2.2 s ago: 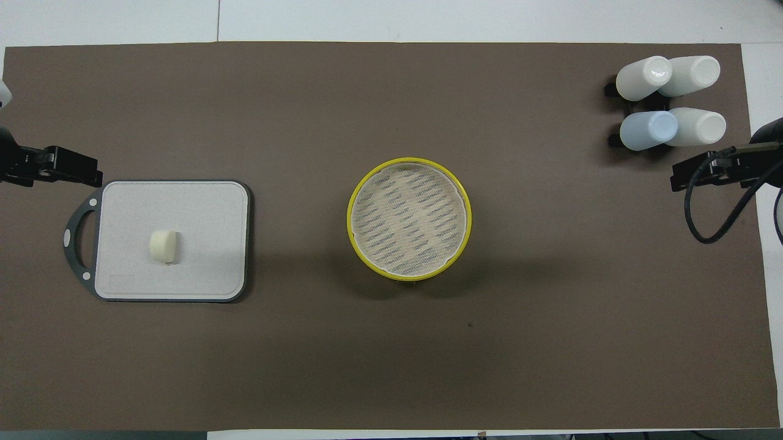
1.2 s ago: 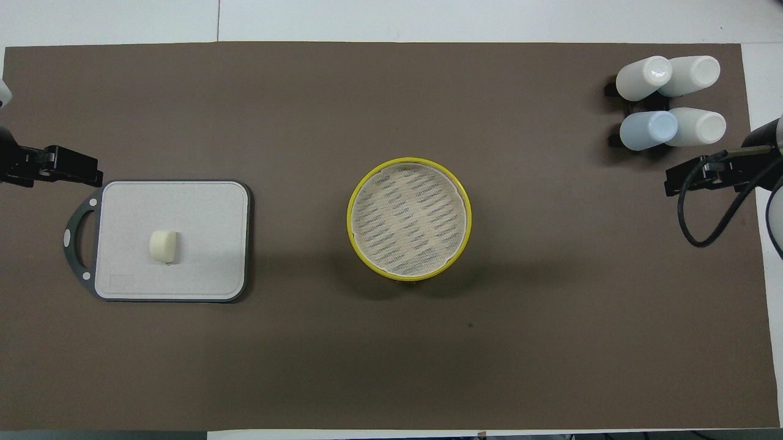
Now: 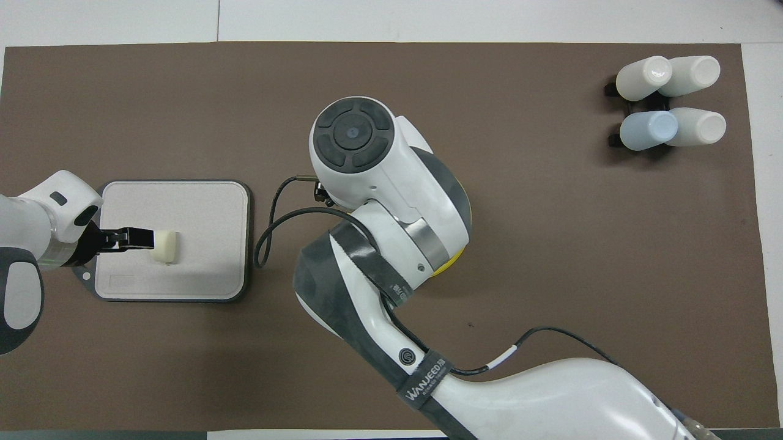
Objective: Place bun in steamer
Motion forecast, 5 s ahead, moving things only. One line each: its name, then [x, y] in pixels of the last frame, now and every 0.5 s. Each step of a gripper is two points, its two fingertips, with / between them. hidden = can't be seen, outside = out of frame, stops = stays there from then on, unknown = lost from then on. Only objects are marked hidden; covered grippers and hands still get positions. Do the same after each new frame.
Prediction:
small white bun: [164, 246] [164, 246] [164, 246] [164, 246] [164, 246] [164, 246] [165, 247] [162, 244] [235, 209] [326, 217] hidden
yellow-rimmed translucent steamer lid: [409, 219] [409, 219] [409, 219] [409, 219] [410, 219] [413, 222] [482, 179] hidden hidden [607, 131] [612, 135]
robot's left gripper: [145, 241]/[93, 248] [162, 238]/[114, 243] [173, 238]/[127, 244] [176, 241]/[131, 247] [180, 241]/[136, 246] [182, 241]/[141, 245] [177, 244]/[150, 247] [167, 237]/[152, 239] [242, 202]/[224, 207] [352, 215]/[334, 221] [401, 206]/[384, 211]
robot's right gripper: [393, 206]/[341, 200] [363, 211]/[314, 207] [368, 212]/[321, 209] [372, 219]/[328, 215] [357, 223]/[349, 222] [359, 222]/[355, 222] [404, 186]/[398, 186] [492, 153]/[486, 154] [504, 154]/[498, 154] [528, 148]/[522, 148] [539, 152]/[533, 153]

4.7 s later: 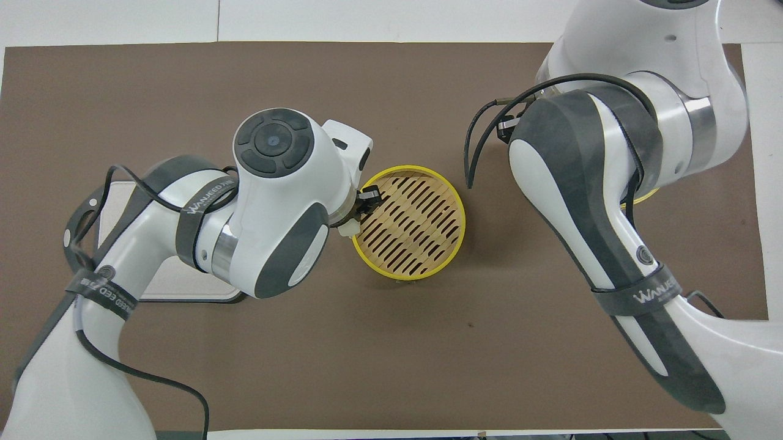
small white bun: [349, 221] hidden hidden hidden hidden hidden [411, 226] [411, 226] hidden hidden hidden
yellow-rimmed translucent steamer lid: [607, 131] [615, 138] [616, 141] [617, 142] [616, 141] [615, 141] [615, 141] hidden [453, 207] [421, 215] [408, 215]
robot's left gripper: [383, 213]/[365, 218] [404, 205]/[387, 210] [409, 207]/[393, 211] [418, 224]/[401, 228] [424, 226]/[395, 233] [426, 206]/[383, 221] [309, 144]/[262, 173] [125, 135]/[69, 164] [106, 183]/[46, 204] [87, 189]/[25, 209] [80, 199]/[16, 217]
robot's right gripper: [536, 150]/[531, 150] [540, 152]/[534, 153] [542, 157]/[537, 157] [543, 157]/[538, 158] [543, 157]/[538, 157] [544, 155]/[538, 156] [538, 151]/[532, 152] [439, 181]/[433, 181] [378, 212]/[374, 212] [363, 213]/[358, 213] [351, 217]/[347, 216]

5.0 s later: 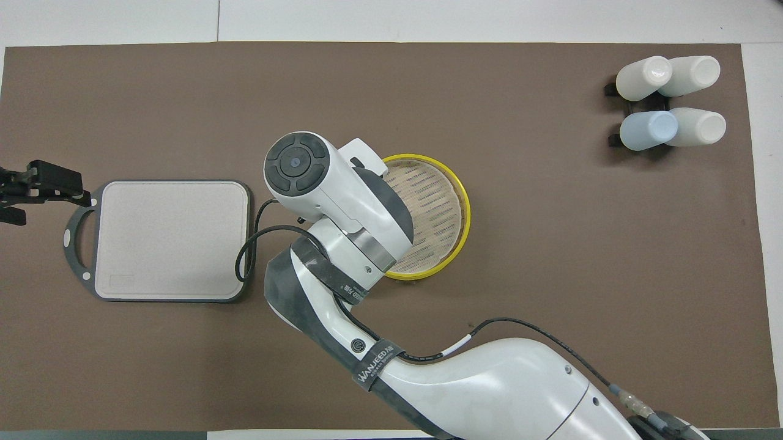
robot's right gripper: [351, 217]/[346, 217] [348, 213]/[343, 213] [350, 213]/[345, 213] [351, 215]/[346, 215] [357, 214]/[352, 214] [358, 217]/[354, 217] [356, 217]/[351, 216] [353, 218]/[349, 218] [354, 219]/[349, 219] [376, 211]/[339, 209] [520, 159]/[459, 161]

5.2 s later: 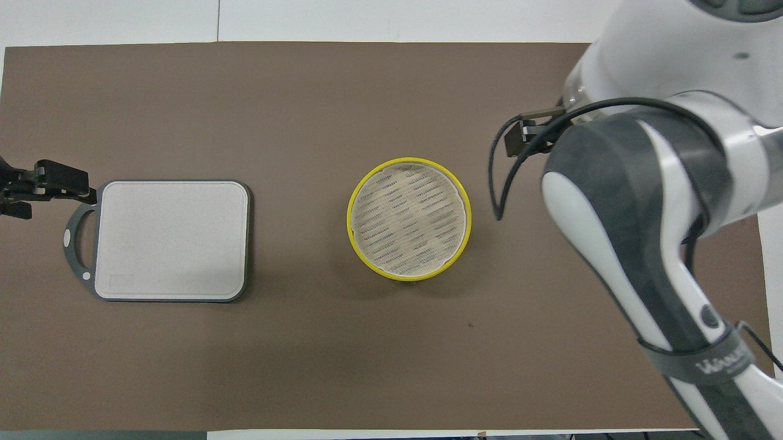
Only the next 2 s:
robot's right gripper: [580, 149]/[517, 156] [714, 155]/[649, 159] [725, 185]/[661, 187] [743, 192]/[681, 194] [743, 191]/[680, 193]

